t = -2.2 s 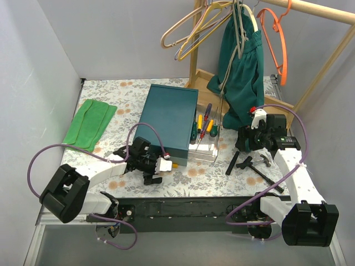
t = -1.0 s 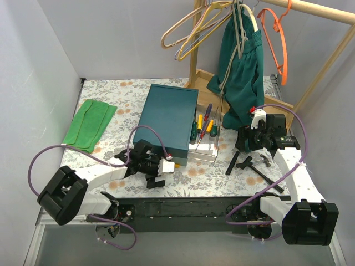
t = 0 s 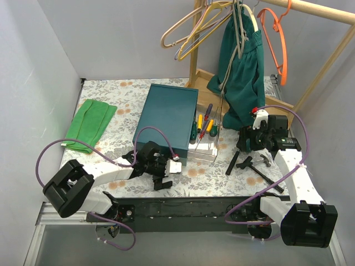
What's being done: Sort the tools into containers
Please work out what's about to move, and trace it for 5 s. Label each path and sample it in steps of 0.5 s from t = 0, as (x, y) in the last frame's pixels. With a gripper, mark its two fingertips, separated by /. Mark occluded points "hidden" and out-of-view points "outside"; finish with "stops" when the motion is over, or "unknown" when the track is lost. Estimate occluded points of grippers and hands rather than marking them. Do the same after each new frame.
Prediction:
teal drawer cabinet: (167, 124) (167, 124) (163, 119) stops
clear upper drawer with screwdrivers: (203, 133) (203, 133) (197, 133) (193, 132) stops
robot's left gripper: (171, 167)/(170, 187) (162, 162)/(164, 181) (165, 163)/(168, 182) (165, 170)/(166, 185) (163, 168)/(163, 186) (173, 163)/(171, 182) (182, 169)/(180, 188) (181, 164)/(179, 185) (162, 159)/(166, 176) (154, 161)/(158, 176) (156, 164)/(160, 180)

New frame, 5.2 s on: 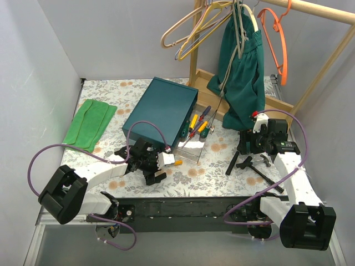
clear upper drawer with screwdrivers: (193, 132) (193, 132) (193, 132) (193, 132) (193, 132) (193, 132) (193, 132) (180, 127) (163, 115) stops
yellow-handled screwdriver: (170, 164) (170, 167) (171, 170) (179, 159) (200, 115) (197, 117) (203, 118) (192, 118) hidden hidden hidden
robot's left gripper: (157, 165)/(160, 181) (158, 169)/(160, 177) (157, 174)/(157, 175) (167, 158)/(167, 159) (190, 123)/(190, 124) (188, 115)/(199, 122) (147, 103)/(158, 108) (145, 115)/(156, 121) stops
robot's right gripper: (238, 148)/(253, 145) (238, 148)/(254, 146) (238, 148)/(254, 146) (239, 144)/(254, 142) (235, 138)/(249, 135) (223, 139)/(234, 133) (215, 138)/(215, 138) (193, 134)/(193, 134) (175, 134)/(179, 129) (176, 132)/(180, 129) (177, 129)/(179, 128)

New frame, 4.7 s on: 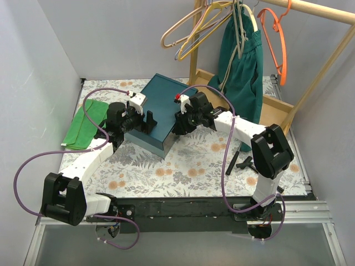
clear lower drawer: (164, 122) (164, 121) (164, 121) (164, 121) (164, 121) (164, 121) (175, 128) (185, 134) stops
robot's left gripper: (145, 116)/(157, 122) (146, 115)/(158, 121) (146, 115)/(158, 121) (146, 115)/(158, 121) (146, 114)/(158, 121) (146, 114)/(158, 121) (146, 114)/(158, 121) (144, 114)/(158, 122) (139, 105)/(154, 118) (132, 116)/(146, 124) (135, 114)/(148, 121)
robot's right gripper: (177, 132)/(181, 129) (177, 128)/(180, 128) (202, 119)/(214, 122) (189, 124)/(199, 128) (183, 122)/(193, 126) (183, 125)/(191, 129) (194, 130)/(202, 133) (198, 133)/(206, 132) (230, 165)/(235, 154) (245, 167)/(251, 157) (249, 170)/(254, 160)

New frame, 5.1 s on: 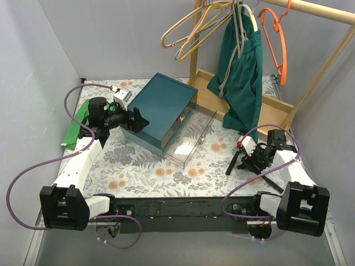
black mallet: (260, 174) (257, 171) (241, 161) (207, 144) (198, 132) (193, 133) stops
small claw hammer: (255, 163) (252, 163) (233, 155) (202, 142) hidden hidden (184, 137) stops
long black-handled hammer: (236, 155) (236, 155) (236, 155) (236, 155) (236, 155) (236, 155) (236, 155) (236, 155) (236, 155) (232, 155) (207, 147)
robot's right gripper: (249, 170)/(255, 160) (251, 171)/(251, 170) (228, 160)/(227, 159) (193, 147)/(192, 146) (189, 138)/(188, 137) (186, 137)/(185, 136) (188, 136)/(182, 131) (216, 136)/(211, 127) (235, 156)/(229, 149) (240, 156)/(236, 152) (213, 154)/(213, 154)

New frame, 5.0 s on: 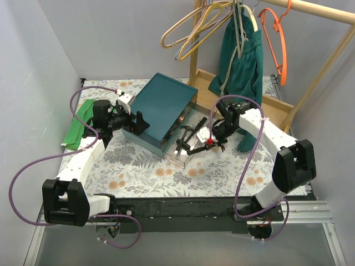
clear lower drawer: (187, 135) (187, 135) (187, 135) (187, 135) (187, 136) (187, 136) (183, 134) (171, 126) (163, 121) stops
black mallet: (192, 134) (192, 134) (192, 134) (192, 134) (192, 135) (192, 135) (188, 132) (180, 128) hidden hidden hidden
long black-handled hammer: (207, 147) (195, 145) (193, 139) (189, 136) (189, 136) (189, 136) (185, 133) (178, 129) hidden hidden hidden
robot's left gripper: (136, 116)/(150, 124) (136, 116)/(150, 124) (136, 116)/(150, 124) (136, 116)/(150, 124) (137, 116)/(150, 123) (138, 113)/(151, 120) (138, 112)/(151, 120) (139, 111)/(152, 119) (139, 110)/(152, 118) (140, 104)/(153, 111) (130, 94)/(147, 103)
robot's right gripper: (206, 148)/(206, 148) (193, 145)/(193, 145) (197, 136)/(197, 136) (192, 133)/(190, 132) (193, 123)/(191, 115) (214, 128)/(214, 128) (206, 133)/(206, 133) (189, 128)/(189, 128) (183, 122)/(183, 122) (194, 118)/(196, 118) (207, 135)/(219, 123)

